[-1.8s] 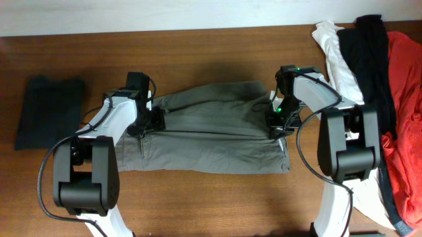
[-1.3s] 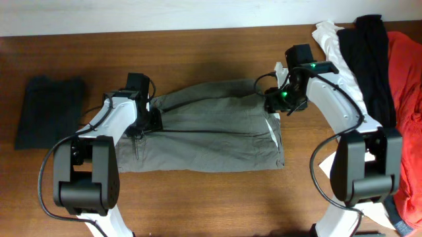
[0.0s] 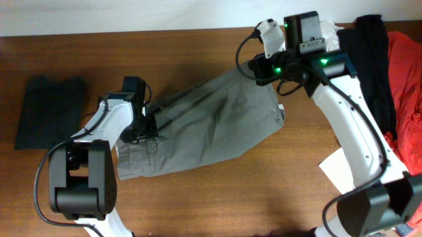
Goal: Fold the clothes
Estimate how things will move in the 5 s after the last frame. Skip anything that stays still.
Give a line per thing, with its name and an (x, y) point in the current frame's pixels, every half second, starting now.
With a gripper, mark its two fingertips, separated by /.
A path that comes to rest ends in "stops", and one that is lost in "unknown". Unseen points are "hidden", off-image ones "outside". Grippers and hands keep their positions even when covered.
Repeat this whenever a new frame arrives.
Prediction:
gray shorts: (204, 126) (204, 126) (201, 126) (201, 126) (201, 127) (208, 128) (215, 128) (216, 128) (218, 128) (219, 129) (206, 130)
robot's left gripper: (134, 138)/(151, 134) (133, 137)/(149, 133) (127, 137)/(142, 130) (126, 137)/(142, 130) (125, 137)/(141, 130) (127, 137)/(143, 130) (128, 133)/(145, 126) (115, 141)/(141, 130) (131, 148)/(155, 137) (151, 144)/(155, 142) (126, 136)/(127, 136)
robot's right gripper: (251, 64)/(251, 64) (248, 68)/(249, 67) (261, 94)/(271, 92) (245, 116)/(259, 113) (260, 121)/(260, 121) (281, 124)/(281, 124) (287, 130)/(288, 130) (284, 131)/(288, 131) (284, 131)/(288, 131) (284, 131)/(288, 131) (274, 118)/(279, 118)

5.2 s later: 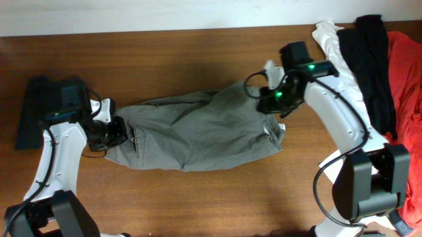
gray shorts: (198, 130) (187, 130) (182, 129) (186, 130) (196, 130) (203, 129) (208, 128) (214, 127) (214, 127) (214, 127) (220, 125)
robot's left gripper: (125, 136)/(125, 135) (123, 123)/(124, 123) (140, 111)/(140, 110) (149, 110)/(150, 110) (154, 111)/(154, 111) (178, 104)/(178, 104) (213, 106)/(213, 106) (229, 116)/(233, 118) (233, 112)/(245, 116) (228, 103)/(242, 108) (175, 87)/(191, 87)
robot's right gripper: (253, 109)/(258, 109) (202, 129)/(206, 127) (171, 154)/(176, 151) (184, 152)/(190, 149) (243, 118)/(252, 117) (252, 138)/(260, 137) (242, 139)/(250, 138) (234, 142)/(242, 141) (236, 143)/(243, 142) (256, 130)/(265, 129) (290, 97)/(304, 98)

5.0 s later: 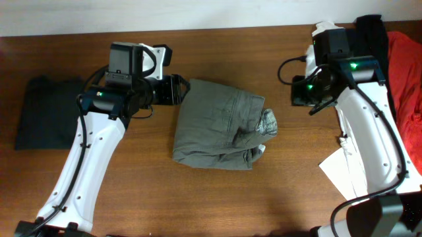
gray shorts: (220, 125) (222, 127) (224, 128) (226, 130) (227, 134) (229, 138) (233, 139) (243, 135) (245, 134) (246, 135) (234, 131)
robot's left gripper: (175, 87)/(191, 87) (183, 103)/(198, 103) (189, 137)/(203, 136) (181, 147)/(193, 147) (177, 85)/(198, 88) (180, 103)/(198, 106) (175, 149)/(189, 150) (187, 131)/(205, 131) (194, 122)/(216, 123) (209, 129)/(224, 130) (211, 132)/(213, 132)
robot's right gripper: (290, 97)/(304, 98) (251, 126)/(264, 125) (257, 164)/(266, 163) (275, 147)/(284, 148) (280, 122)/(290, 123) (239, 134)/(250, 132) (246, 153)/(258, 151) (261, 141)/(273, 138) (261, 141)/(273, 137) (261, 141)/(274, 137) (269, 133)/(284, 130)

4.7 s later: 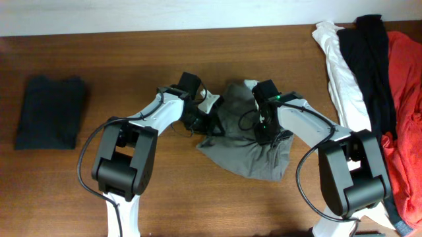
gray shorts: (247, 135) (225, 128) (159, 108) (82, 86) (54, 86) (51, 91) (48, 98) (45, 103) stops
robot's left gripper: (219, 133)/(223, 133) (200, 128)/(202, 129) (117, 93)/(119, 93) (56, 83)/(58, 84) (18, 85)/(21, 85) (15, 92)/(17, 92) outside/(12, 102) (29, 89)/(64, 80) (122, 104)/(152, 101) (127, 115)/(158, 113) (114, 120)/(152, 123)
robot's right gripper: (263, 141)/(275, 138) (271, 127)/(287, 124) (279, 129)/(296, 125) (282, 129)/(299, 126) (282, 129)/(299, 126) (282, 130)/(299, 126) (282, 130)/(299, 126) (268, 120)/(300, 114) (273, 107)/(306, 104) (285, 124)/(319, 124) (303, 135)/(341, 134)

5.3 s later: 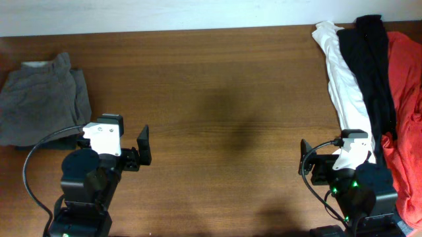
robot's left gripper: (109, 124)/(149, 127) (108, 124)/(148, 127) (109, 124)/(148, 127) (109, 125)/(148, 128) (109, 125)/(148, 128) (109, 125)/(148, 128) (108, 126)/(148, 128) (103, 146)/(140, 146) (103, 153)/(139, 150) stops
robot's right gripper: (302, 141)/(340, 140) (302, 141)/(340, 141) (301, 148)/(338, 146) (294, 143)/(329, 140) stops

